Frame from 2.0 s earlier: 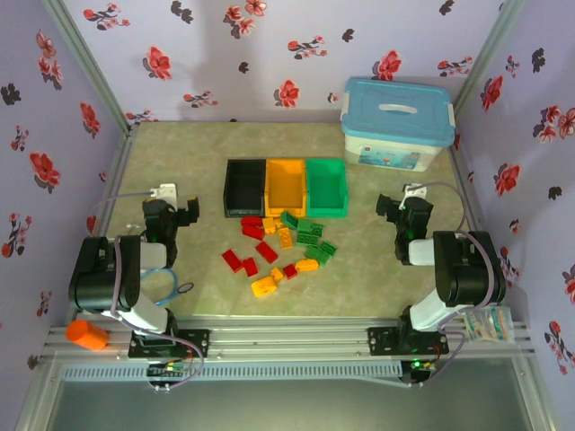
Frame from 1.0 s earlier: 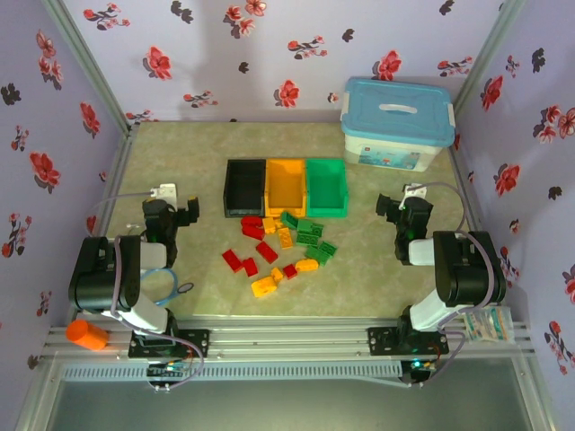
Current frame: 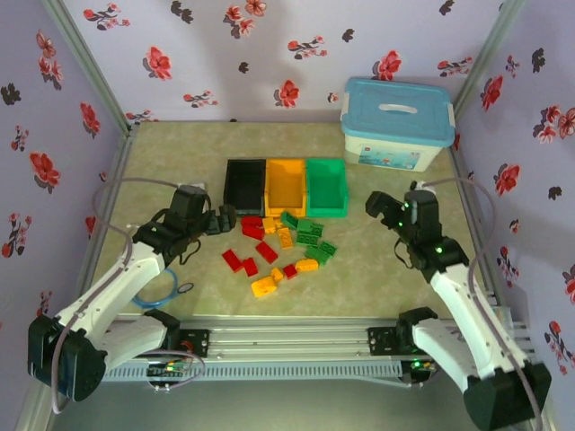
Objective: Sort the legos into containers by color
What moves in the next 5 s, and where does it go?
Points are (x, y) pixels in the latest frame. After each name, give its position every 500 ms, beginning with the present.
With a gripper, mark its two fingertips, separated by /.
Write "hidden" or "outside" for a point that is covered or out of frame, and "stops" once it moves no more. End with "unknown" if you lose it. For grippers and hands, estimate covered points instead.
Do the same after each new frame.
long red brick: (232, 260) (232, 260) (232, 260) (232, 260) (233, 260) (237, 255) (239, 230) (239, 195) (239, 178) (242, 186) (243, 192)
robot's left gripper: (195, 217)/(228, 212) (206, 234)/(234, 232) (207, 262)/(231, 253) (217, 263)/(238, 252) (223, 262)/(238, 255) (229, 259)/(238, 255) (237, 230)/(246, 227) (235, 183)/(244, 180) (233, 171)/(242, 169) (227, 169)/(251, 164) (226, 203)/(251, 200)
robot's right gripper: (376, 198)/(404, 212) (354, 221)/(382, 232) (348, 231)/(376, 245) (347, 228)/(374, 243) (345, 224)/(372, 240) (345, 224)/(371, 240) (348, 228)/(373, 243) (350, 229)/(373, 243) (348, 230)/(371, 244) (346, 232)/(369, 245) (341, 233)/(363, 245)

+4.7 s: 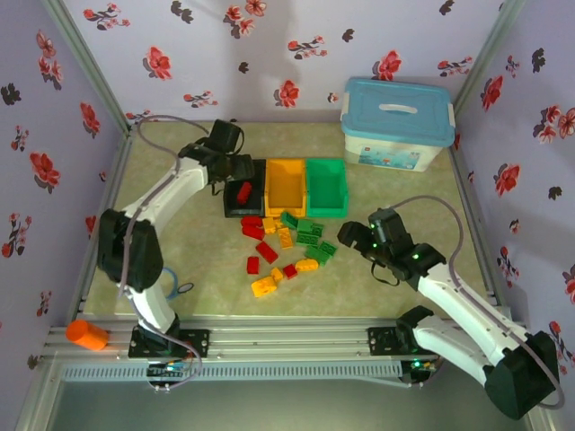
short red brick: (252, 265) (252, 265) (252, 265) hidden hidden hidden hidden hidden (250, 196) (238, 203) (238, 203)
robot's left gripper: (222, 174)/(246, 169) (235, 237)/(260, 237) (235, 265)/(256, 264) (244, 265)/(262, 264) (249, 266)/(258, 265) (246, 258)/(255, 257) (232, 203)/(242, 201) (232, 183)/(241, 181) (232, 180)/(253, 175) (216, 192)/(237, 187) (206, 230)/(227, 225)
robot's right gripper: (344, 233)/(367, 246) (338, 236)/(361, 248) (331, 238)/(354, 248) (328, 239)/(352, 249) (328, 239)/(352, 248) (327, 240)/(351, 249) (320, 242)/(344, 250) (318, 244)/(342, 252) (318, 246)/(342, 253) (305, 244)/(329, 249) (265, 272)/(289, 263)

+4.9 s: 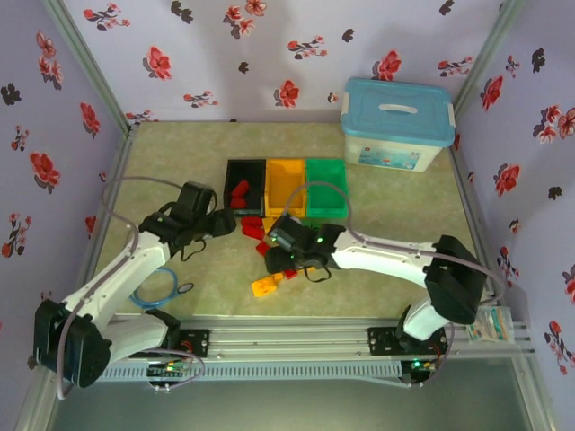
large yellow brick: (263, 286) (263, 286) hidden hidden (254, 230) (282, 182) (283, 185) (283, 189) (284, 191) hidden hidden
small yellow brick: (277, 274) hidden hidden hidden (281, 263) stops
robot's left gripper: (209, 224)/(230, 220) (201, 239)/(221, 234) (198, 244)/(218, 238) (197, 245)/(217, 240) (195, 245)/(215, 238) (200, 254)/(220, 248) (207, 253)/(227, 247) (218, 253)/(238, 248) (223, 250)/(243, 245) (218, 252)/(238, 248) (217, 253)/(237, 249)
robot's right gripper: (273, 262)/(297, 257) (257, 290)/(281, 277) (255, 295)/(276, 283) (251, 291)/(269, 282) (256, 237)/(275, 231) (277, 187)/(296, 184) (272, 182)/(302, 178) (290, 204)/(316, 201) (280, 219)/(302, 215) (277, 219)/(296, 217) (282, 221)/(293, 220)

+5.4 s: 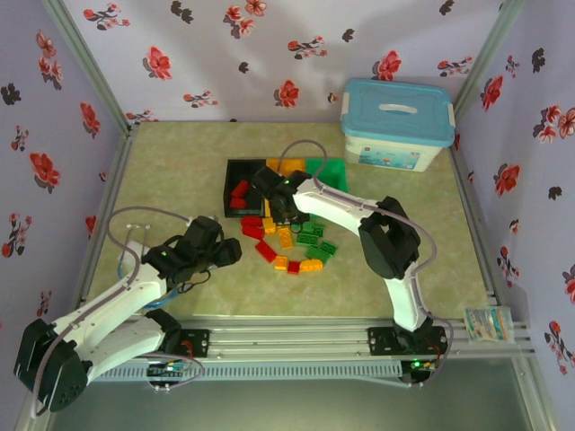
curved green brick: (291, 220) hidden hidden hidden hidden hidden hidden (328, 186) stops
long red brick: (265, 251) (265, 251) (265, 251) (265, 251) (265, 251) (265, 251) (265, 252) (264, 252) (260, 234) (244, 192) (248, 190)
robot's left gripper: (216, 253)/(236, 248) (216, 253)/(235, 248) (216, 253)/(235, 249) (217, 255)/(236, 251) (224, 258)/(244, 255) (241, 253)/(260, 248) (257, 246)/(275, 241) (257, 251)/(271, 247) (253, 237)/(262, 236) (230, 181)/(240, 179) (232, 174)/(251, 172)
robot's right gripper: (288, 219)/(294, 218) (297, 204)/(304, 204) (324, 192)/(330, 192) (315, 180)/(339, 182) (319, 201)/(342, 204) (320, 208)/(340, 212) (324, 213)/(344, 216) (329, 216)/(349, 220) (329, 220)/(348, 224) (318, 233)/(337, 236) (320, 236)/(339, 239)

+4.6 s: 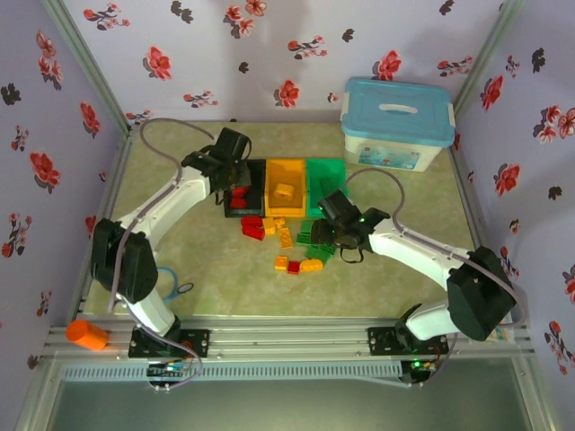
long red brick: (241, 183) (249, 192) (254, 198) stops
long yellow brick: (285, 238) (285, 238) (285, 238) (285, 238) (285, 238) (285, 238) (286, 229) (288, 205) (285, 196) (282, 202) (282, 202)
robot's left gripper: (232, 178)/(241, 177) (231, 173)/(252, 171) (217, 189)/(239, 185) (206, 231)/(228, 227) (204, 239)/(225, 234) (205, 241)/(226, 236) (206, 243)/(226, 239) (206, 249)/(226, 245) (207, 252)/(227, 248) (211, 254)/(232, 249) (229, 241)/(251, 237)
robot's right gripper: (318, 234)/(337, 237) (320, 235)/(340, 239) (310, 235)/(330, 236) (286, 232)/(304, 231) (278, 235)/(295, 233) (278, 242)/(291, 240) (282, 241)/(291, 240) (285, 205)/(294, 204) (278, 181)/(302, 179) (293, 198)/(318, 196) (304, 214)/(328, 214)

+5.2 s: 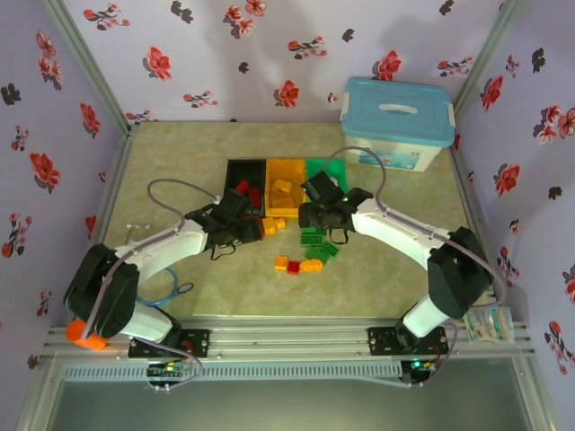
long red brick: (253, 232) (253, 232) (252, 234) (247, 237) (243, 209) (238, 188) hidden hidden hidden hidden (237, 185)
robot's left gripper: (235, 236)/(255, 231) (241, 233)/(258, 225) (243, 235)/(256, 228) (243, 242)/(249, 239) (235, 201)/(242, 199) (233, 181)/(252, 176) (228, 217)/(250, 212) (238, 222)/(258, 218) (239, 220)/(259, 216) (245, 223)/(260, 221) (244, 236)/(258, 233)
robot's right gripper: (308, 217)/(332, 217) (314, 219)/(337, 220) (317, 221)/(340, 222) (318, 220)/(340, 222) (320, 224)/(341, 226) (324, 224)/(345, 226) (324, 227)/(345, 230) (325, 231)/(345, 234) stops

